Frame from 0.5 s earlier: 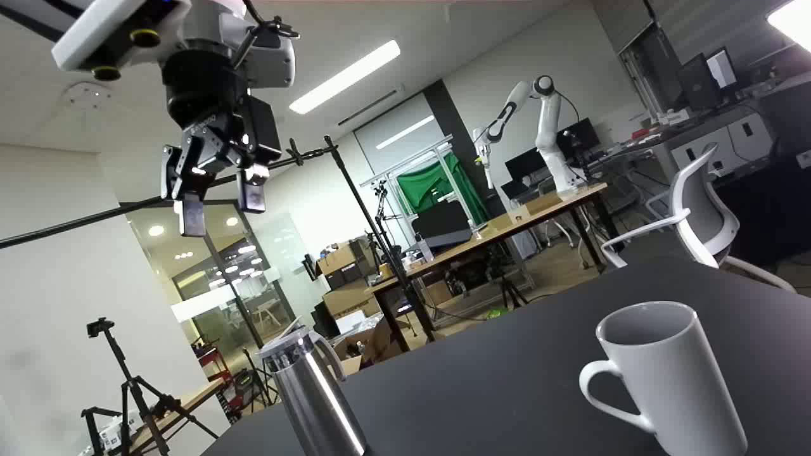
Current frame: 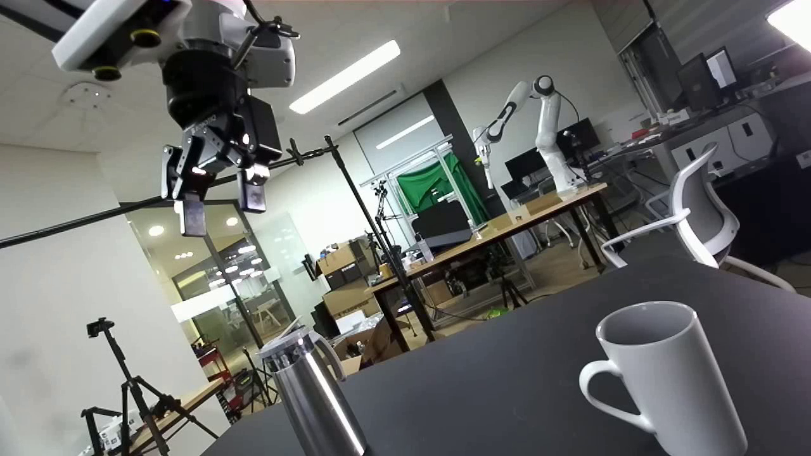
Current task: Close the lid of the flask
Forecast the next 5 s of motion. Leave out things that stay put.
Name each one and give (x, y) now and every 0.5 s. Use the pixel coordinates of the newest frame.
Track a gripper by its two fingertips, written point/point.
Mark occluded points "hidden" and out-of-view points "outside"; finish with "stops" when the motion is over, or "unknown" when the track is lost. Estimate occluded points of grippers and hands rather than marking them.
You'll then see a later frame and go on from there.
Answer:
black robot gripper: (194, 234)/(252, 210) (210, 240)/(257, 220) (226, 246)/(263, 230) (242, 253)/(268, 241) (263, 274)/(274, 269) (279, 294)/(286, 290) (288, 311)/(295, 307) (298, 323)/(305, 320) (300, 325)/(306, 322) (279, 305)/(294, 296) (254, 281)/(279, 267)

